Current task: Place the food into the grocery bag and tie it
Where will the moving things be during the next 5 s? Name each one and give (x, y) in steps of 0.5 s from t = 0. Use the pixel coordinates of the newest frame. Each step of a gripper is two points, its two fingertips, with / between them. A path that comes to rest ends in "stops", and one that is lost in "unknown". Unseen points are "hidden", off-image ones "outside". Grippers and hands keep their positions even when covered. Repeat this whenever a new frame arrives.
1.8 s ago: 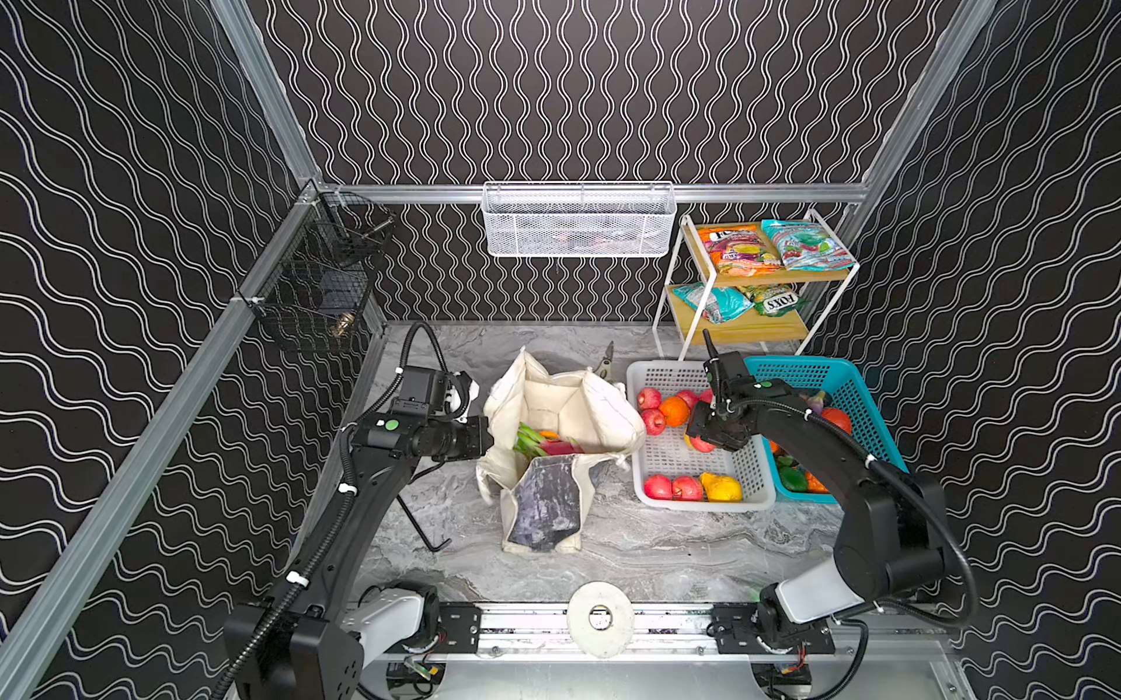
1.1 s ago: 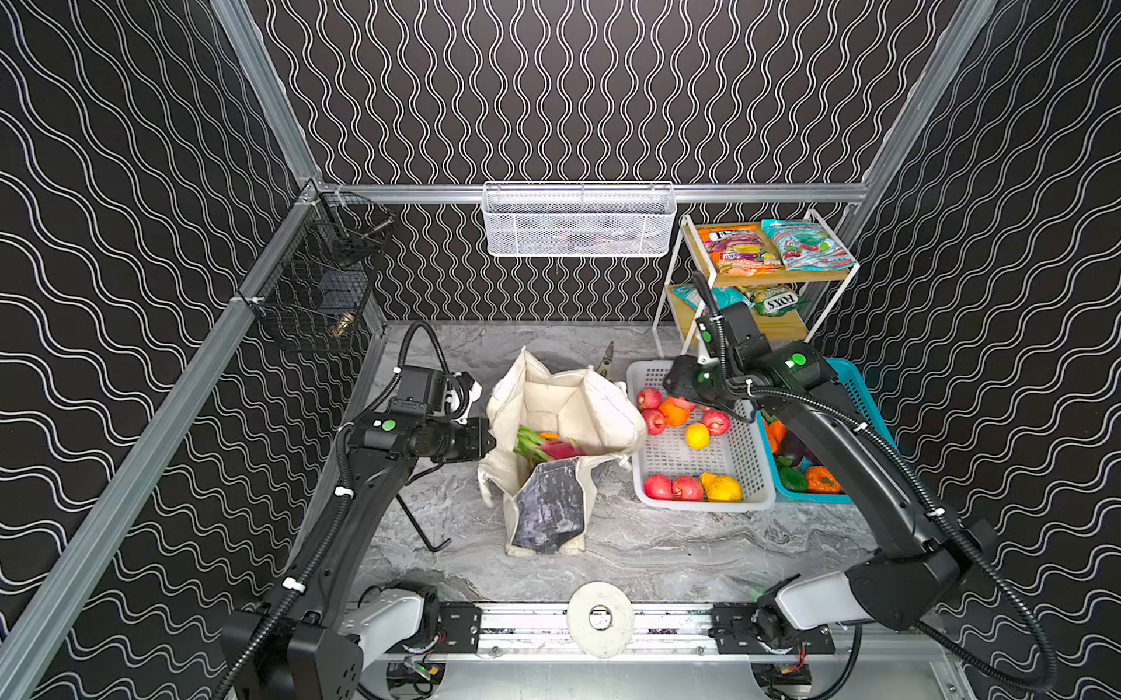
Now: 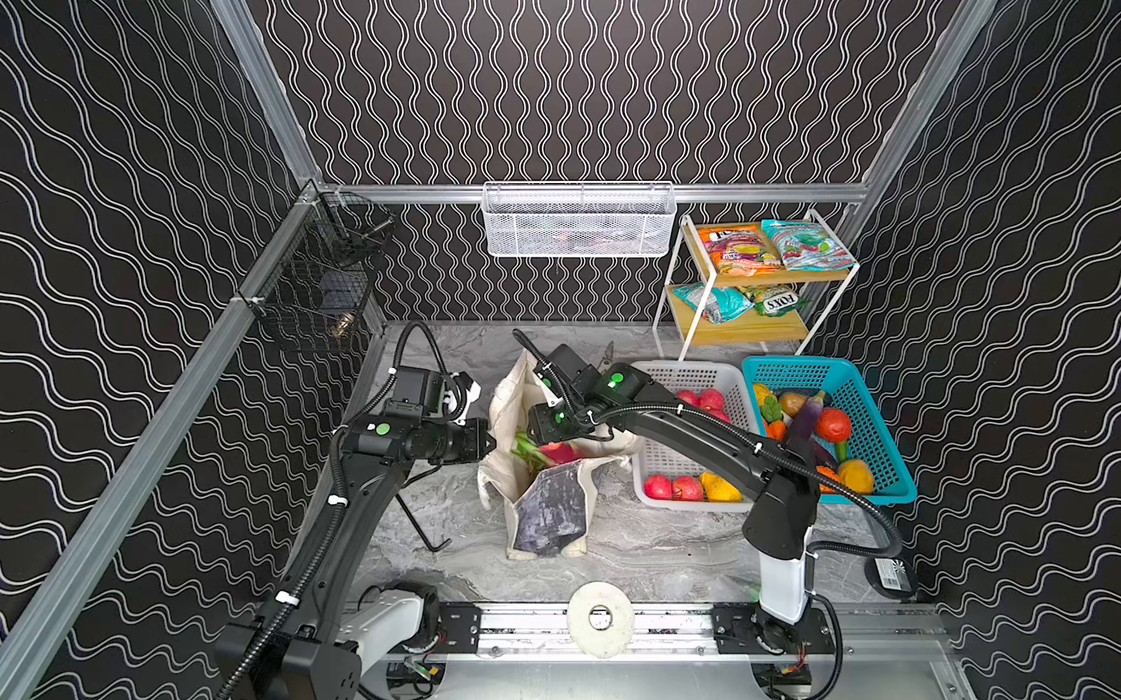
robot's right gripper: (529, 434)/(552, 428) (523, 454)/(544, 443) (530, 469)/(549, 457) (531, 470)/(550, 459) (527, 467)/(547, 455) (525, 465)/(551, 451) (528, 462)/(564, 442) (521, 425)/(562, 408) (536, 380)/(583, 368) (656, 363)/(701, 378) (701, 383)/(734, 418)

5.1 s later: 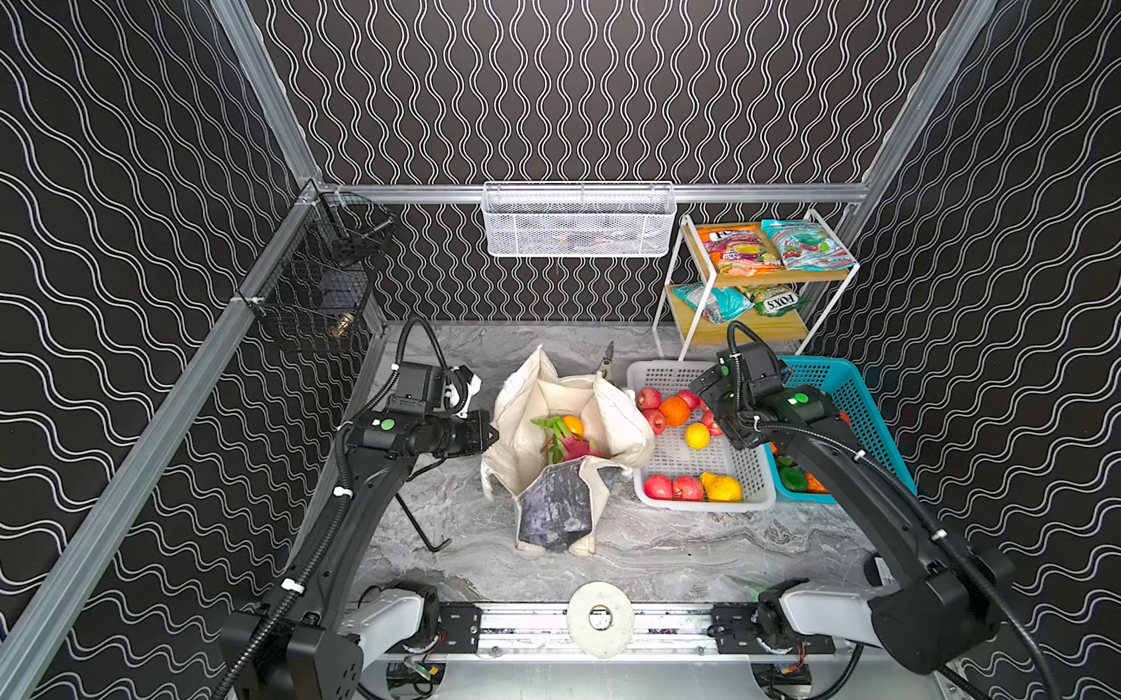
red apple: (653, 422) (653, 422) (653, 422) (653, 422) (653, 422) (653, 422) (655, 421) (662, 416) (656, 385) (626, 372) (568, 396)
robot's right gripper: (699, 385)/(730, 422) (680, 395)/(704, 433) (661, 407)/(682, 442) (648, 407)/(666, 440) (645, 410)/(661, 439) (644, 412)/(658, 439) (645, 413)/(657, 436) (654, 406)/(664, 428) (674, 358)/(690, 379) (603, 369)/(628, 375) (548, 403)/(574, 400)

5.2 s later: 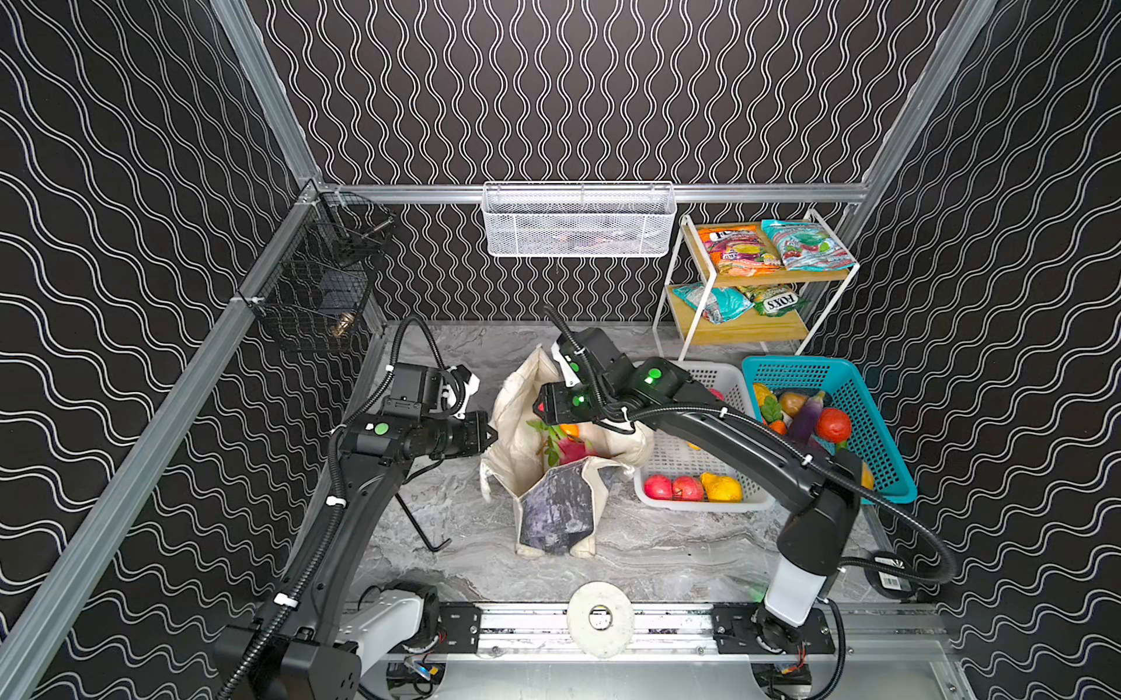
red apple: (545, 406) hidden hidden hidden hidden hidden hidden hidden hidden (553, 467) (552, 469)
robot's right gripper: (536, 408)/(562, 404) (525, 426)/(550, 420) (523, 449)/(547, 440) (527, 460)/(551, 451) (536, 476)/(558, 465) (537, 476)/(560, 467) (535, 477)/(559, 467) (529, 475)/(559, 463) (527, 470)/(565, 455) (519, 429)/(561, 415) (545, 389)/(591, 373)

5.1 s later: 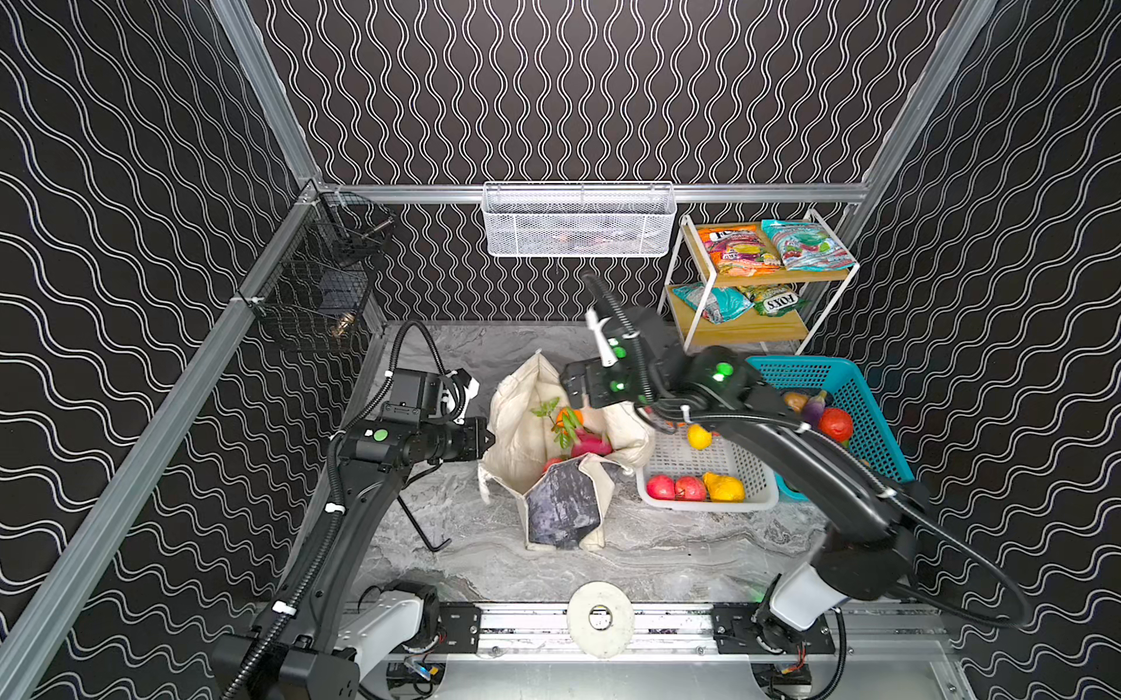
robot's right gripper: (562, 379)/(609, 365) (661, 368)/(708, 376) (679, 404)/(725, 418) (703, 430)/(748, 451) (703, 448)/(745, 473) (707, 462)/(749, 486) (705, 469)/(748, 493) (699, 467)/(740, 491) (698, 461)/(738, 485) (701, 469)/(735, 489) (702, 458)/(733, 478)

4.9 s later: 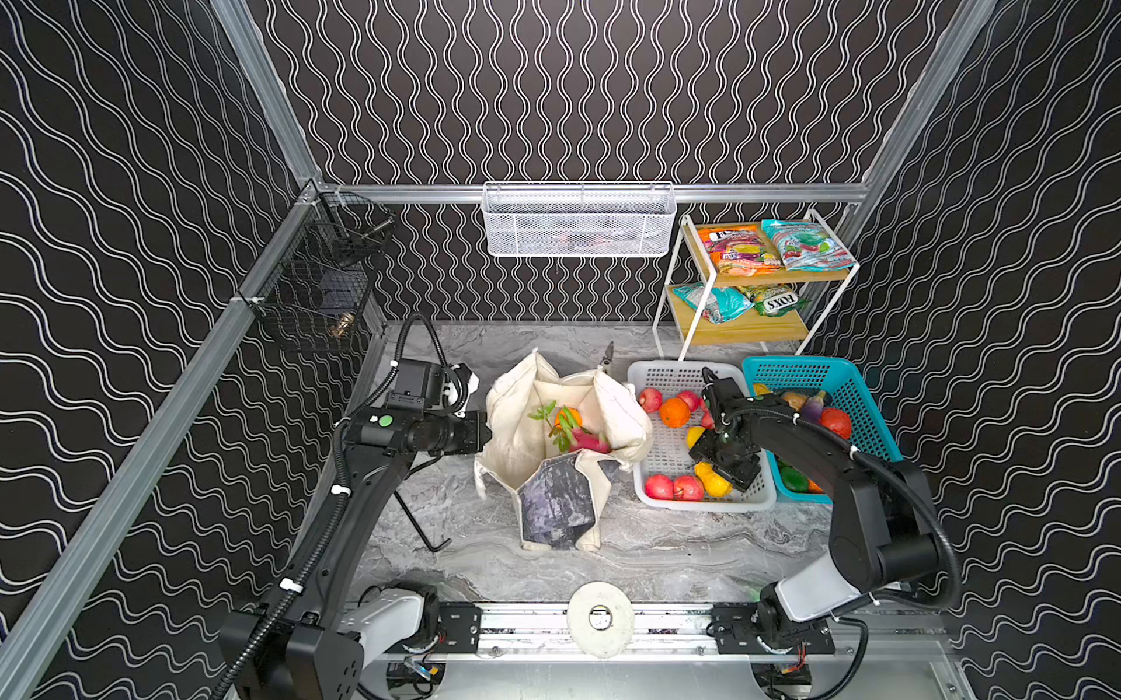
yellow pear: (713, 480) (713, 460) (711, 439) (704, 399) (615, 392) (538, 460) stops
robot's right gripper: (701, 464)/(733, 484) (703, 446)/(735, 466) (701, 422)/(730, 443) (695, 377)/(725, 398) (602, 371)/(635, 382) (550, 397)/(582, 401) (539, 423)/(569, 425) (538, 411)/(569, 413) (573, 380)/(608, 379) (687, 359)/(724, 368) (776, 375)/(811, 400)

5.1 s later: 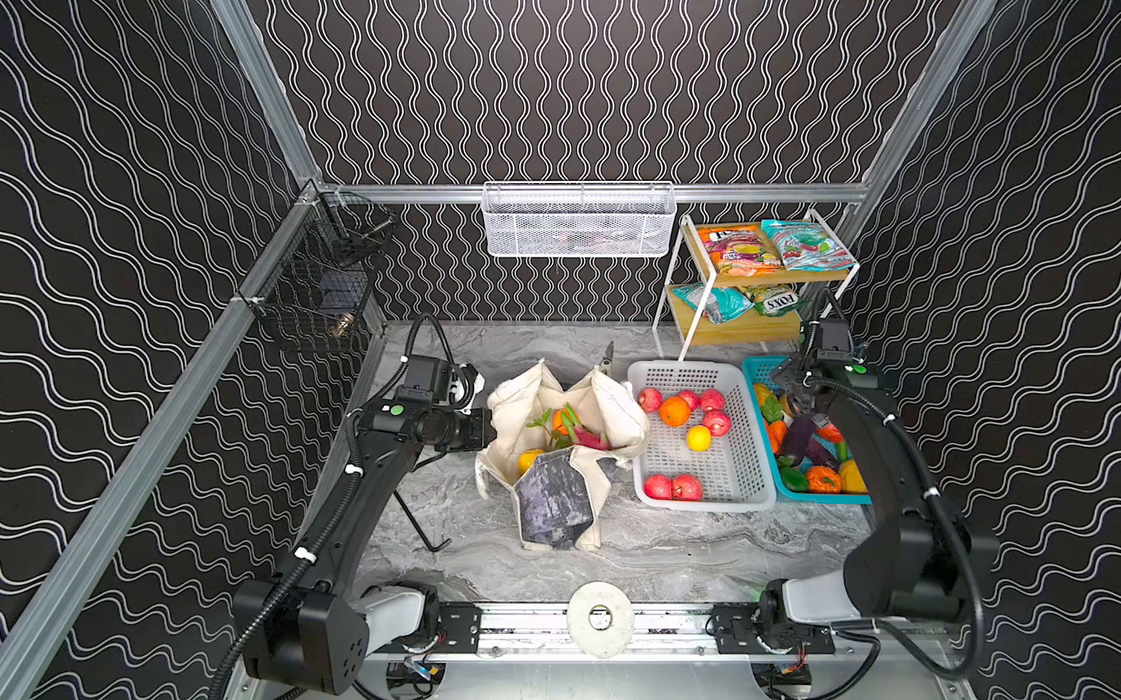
dark purple eggplant: (802, 429) (802, 429) (802, 430) (799, 427) (796, 423) (793, 420) (800, 394) (763, 364) (666, 352) (586, 370) (566, 380)
robot's right gripper: (786, 377)/(819, 405) (818, 385)/(842, 421) (797, 399)/(824, 431) (783, 411)/(809, 438) (785, 418)/(806, 439) (793, 413)/(807, 427) (809, 386)/(822, 403) (774, 330)/(790, 346) (642, 338)/(662, 343) (555, 376)/(573, 367) (542, 385)/(559, 374)

